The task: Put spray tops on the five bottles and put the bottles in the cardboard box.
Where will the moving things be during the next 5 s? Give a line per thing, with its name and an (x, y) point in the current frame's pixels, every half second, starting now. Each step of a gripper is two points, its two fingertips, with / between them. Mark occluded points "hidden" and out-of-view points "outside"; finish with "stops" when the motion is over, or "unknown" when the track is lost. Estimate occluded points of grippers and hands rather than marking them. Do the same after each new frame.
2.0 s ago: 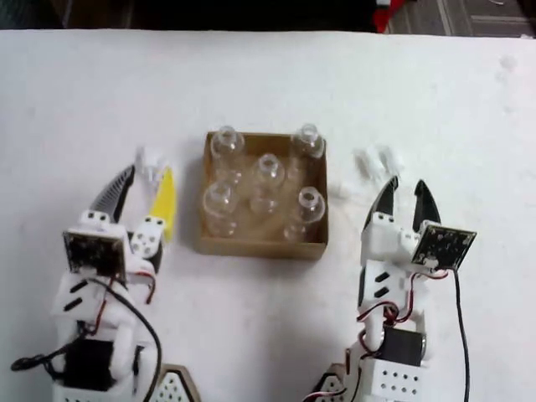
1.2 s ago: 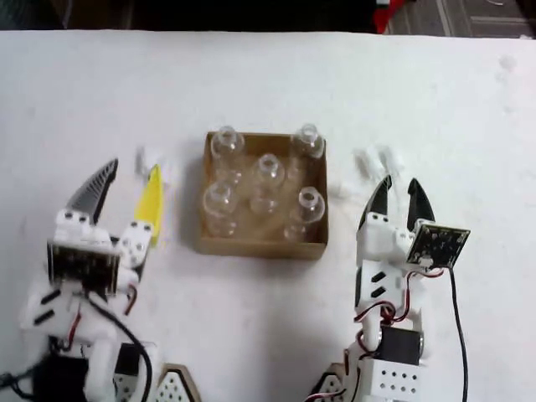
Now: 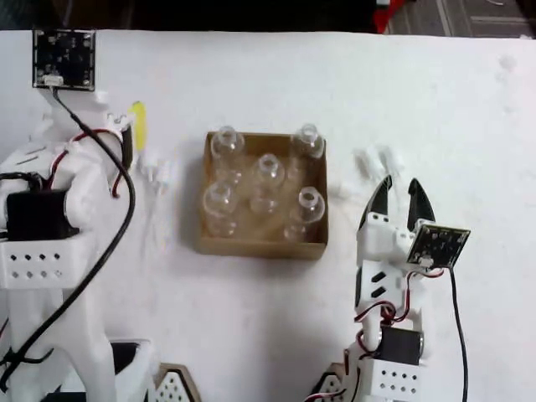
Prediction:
white spray top with tube: (150, 180) (150, 180) (150, 180) (150, 180) (147, 180) (138, 177) hidden hidden hidden (174, 45) (211, 39)
left gripper: (99, 104)/(139, 102) (116, 101)/(152, 100) (136, 102)/(168, 102) (134, 122)/(164, 122) (134, 139)/(162, 139) (134, 146)/(148, 147) (140, 121)/(156, 121) (147, 95)/(164, 95) (155, 62)/(175, 62) (166, 25)/(191, 27) (206, 12)/(231, 18)

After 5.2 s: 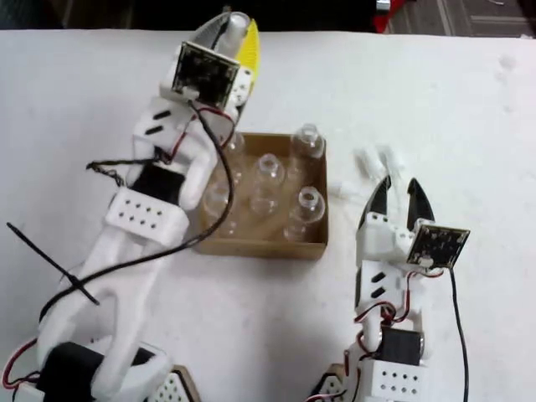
white spray top with tube: (233, 40) (234, 44) (240, 52) (236, 84) (233, 109) (232, 121) (231, 122) (231, 122) (230, 122) (228, 122) (231, 128)
left gripper: (229, 12)/(254, 19) (231, 16)/(254, 24) (237, 27)/(259, 35) (234, 63)/(253, 67) (229, 88)/(247, 92) (227, 97)/(251, 102) (226, 97)/(252, 102) (225, 97)/(251, 101) (223, 104)/(247, 107) (220, 110)/(242, 111) (225, 116)/(245, 120)

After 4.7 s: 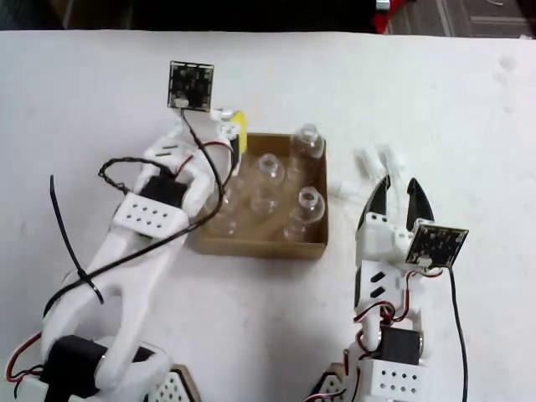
white spray top with tube: (227, 121) (234, 132) (234, 129) (232, 122) (231, 128) (231, 128) (231, 128) (232, 129) (235, 134) stops
left gripper: (219, 110)/(240, 111) (229, 121)/(248, 126) (230, 115)/(249, 120) (227, 106)/(247, 111) (227, 114)/(245, 119) (226, 114)/(245, 119) (226, 114)/(245, 119) (226, 116)/(245, 121) (227, 118)/(262, 129) (208, 123)/(251, 137) (174, 131)/(213, 140)

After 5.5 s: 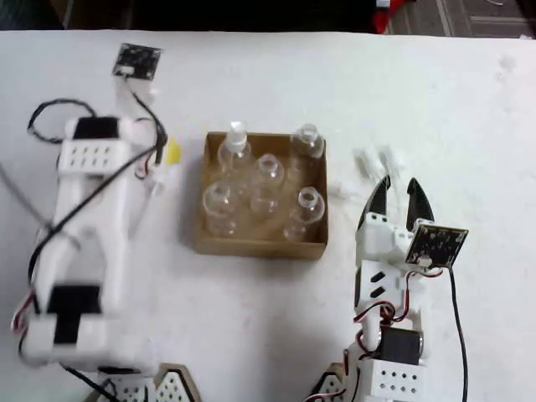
white spray top with tube: (155, 188) (155, 188) (150, 183) (147, 164) (170, 163) (157, 105) (167, 111) (183, 120) (190, 127) (188, 134) (193, 140)
left gripper: (141, 138)/(174, 142) (142, 151)/(171, 152) (144, 159)/(160, 161) (140, 150)/(155, 152) (176, 127)/(193, 127) (144, 91)/(167, 90) (145, 80)/(168, 79) (162, 88)/(185, 90) (172, 97)/(194, 100) (170, 103)/(193, 107) (177, 113)/(199, 117)

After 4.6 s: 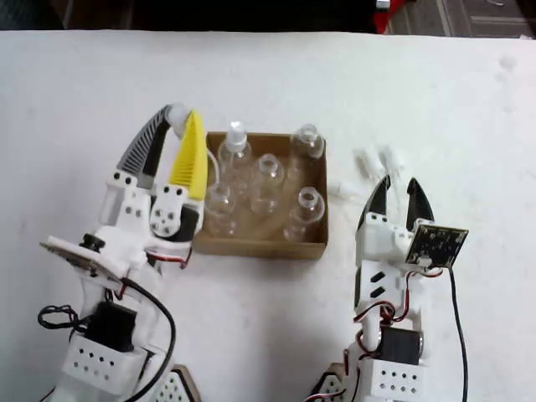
white spray top with tube: (188, 135) (194, 142) (203, 156) (209, 169) (212, 173) (215, 179) (218, 184) (218, 184) (218, 184) (218, 184) (215, 211)
left gripper: (169, 105)/(193, 109) (178, 115)/(201, 119) (191, 134)/(213, 138) (200, 152)/(220, 155) (203, 156)/(223, 160) (205, 159)/(235, 166) (203, 163)/(242, 171) (199, 162)/(239, 168) (204, 158)/(244, 163) (207, 161)/(246, 163) (201, 160)/(227, 160)

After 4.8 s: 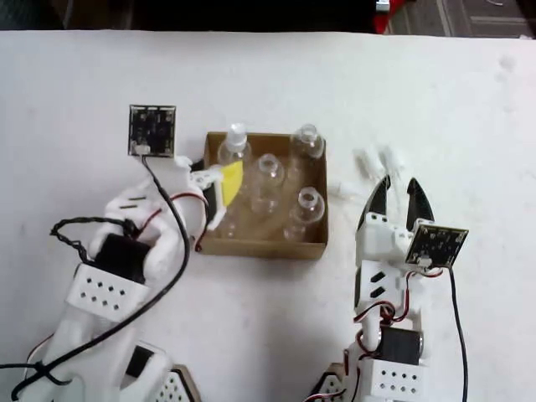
white spray top with tube: (236, 140) (240, 134) (250, 125) (250, 125) (250, 125) (250, 125) (250, 125) (250, 125) (251, 124) stops
white spray top with tube: (218, 184) (215, 240) (225, 249) (225, 249) (225, 249) (225, 249) (226, 248) (229, 246) (229, 231) (227, 213) (221, 203)
clear plastic bottle: (235, 162) (239, 160) (247, 152) stops
clear plastic bottle: (220, 209) (221, 209) (231, 206) (231, 206) (231, 206) (231, 206) (231, 206) (233, 204) (234, 197) (234, 188) (231, 181)
left gripper: (204, 160)/(242, 161) (199, 160)/(213, 160) (199, 165)/(214, 167) (197, 191)/(214, 204) (196, 216)/(214, 240) (198, 237)/(217, 271) (214, 238)/(228, 277) (222, 233)/(238, 273) (226, 219)/(240, 250) (228, 203)/(240, 224) (221, 193)/(234, 211)

